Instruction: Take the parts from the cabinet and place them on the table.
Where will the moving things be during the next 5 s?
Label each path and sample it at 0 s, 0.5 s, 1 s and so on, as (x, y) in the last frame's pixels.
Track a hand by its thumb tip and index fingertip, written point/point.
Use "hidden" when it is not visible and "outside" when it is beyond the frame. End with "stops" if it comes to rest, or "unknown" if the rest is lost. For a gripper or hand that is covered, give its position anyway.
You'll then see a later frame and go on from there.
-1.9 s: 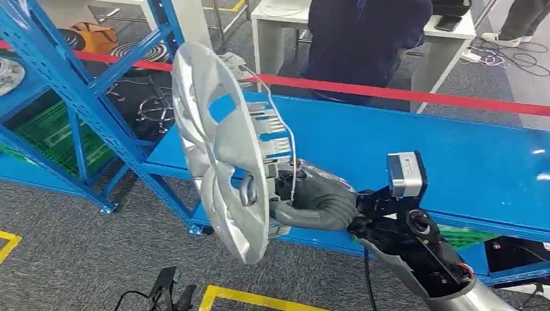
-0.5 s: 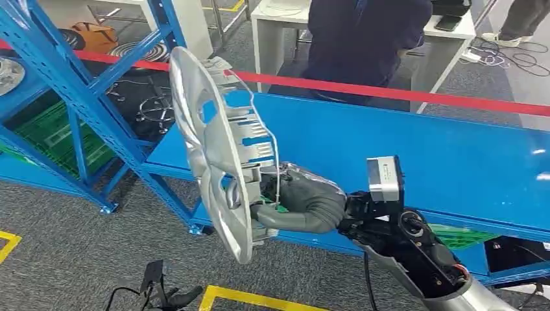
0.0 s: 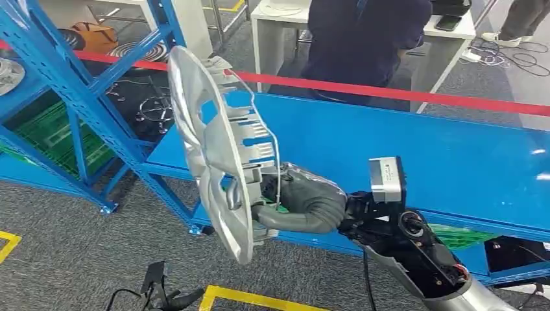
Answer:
silver wheel hubcap: (219, 154) (219, 155) (206, 163) (197, 168) (200, 166) (206, 164) (212, 161) (218, 158) (224, 155) (216, 155) (227, 157)
right robot hand: (249, 211)/(233, 200) (250, 212)/(234, 201) (244, 225)/(227, 215) (240, 236)/(223, 227) (242, 232)/(224, 223) (245, 226)/(228, 217) (248, 220)/(231, 210) (251, 214)/(235, 204) (256, 208)/(239, 197) (244, 204)/(228, 194) (254, 206)/(239, 196)

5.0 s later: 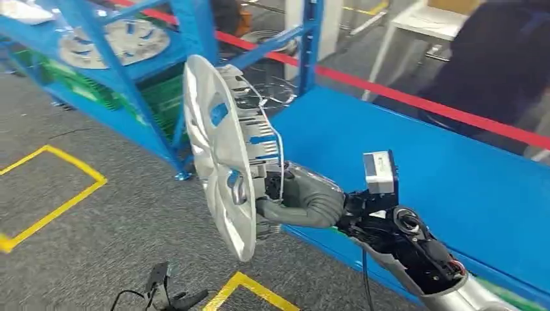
right robot hand: (254, 206)/(239, 196) (251, 206)/(234, 195) (253, 207)/(237, 197) (250, 208)/(234, 198) (254, 210)/(238, 200) (247, 212)/(231, 201) stops

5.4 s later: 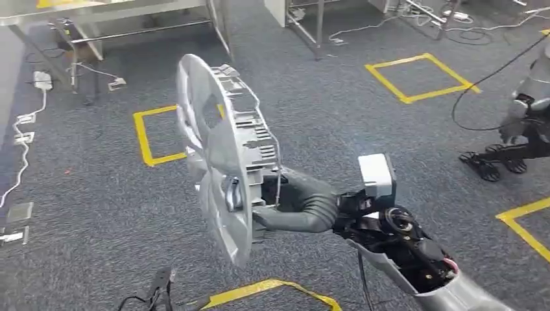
silver wheel hubcap: (223, 159) (220, 161) (218, 163) (218, 163) (218, 163) (224, 161) (253, 145) (266, 137) (277, 139) (298, 141) (323, 140)
right robot hand: (250, 214)/(234, 203) (251, 216)/(233, 205) (250, 217)/(231, 206) (247, 217)/(230, 206) (247, 216)/(229, 205) (248, 211)/(232, 199) (248, 189)/(241, 177) (247, 178)/(246, 166) (260, 177)/(258, 165) (282, 174)/(279, 162) (306, 170)/(303, 158)

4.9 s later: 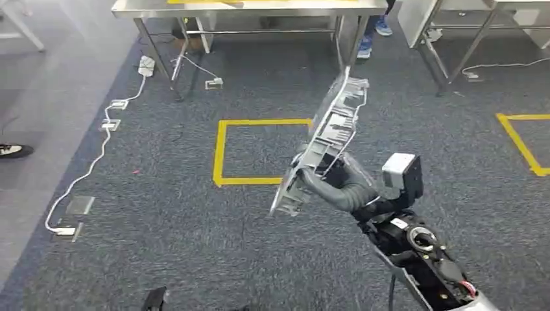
silver wheel hubcap: (317, 143) (351, 121) (362, 108) (364, 106) (363, 106) (356, 104) (362, 106) (357, 104) (357, 104) (360, 104) (375, 90)
right robot hand: (301, 173)/(297, 161) (327, 157)/(324, 143) (334, 149)/(331, 134) (335, 149)/(332, 134) (333, 150)/(331, 133) (326, 148)/(324, 131) (333, 150)/(331, 134) (327, 150)/(324, 133) (327, 150)/(324, 133) (328, 151)/(325, 134) (329, 143)/(333, 128)

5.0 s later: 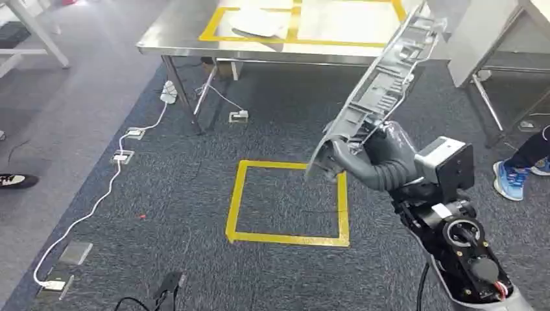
silver wheel hubcap: (375, 90) (378, 81) (384, 73) (402, 70) (421, 67) (416, 67) (422, 71) (422, 73) (419, 73) (413, 73) (418, 74)
right robot hand: (329, 143)/(333, 128) (321, 140)/(334, 124) (317, 136)/(336, 120) (324, 128)/(346, 115) (331, 120)/(357, 109) (326, 121)/(352, 109) (331, 125)/(357, 113) (331, 126)/(357, 113) (329, 126)/(355, 113) (325, 126)/(351, 113) (329, 127)/(355, 114)

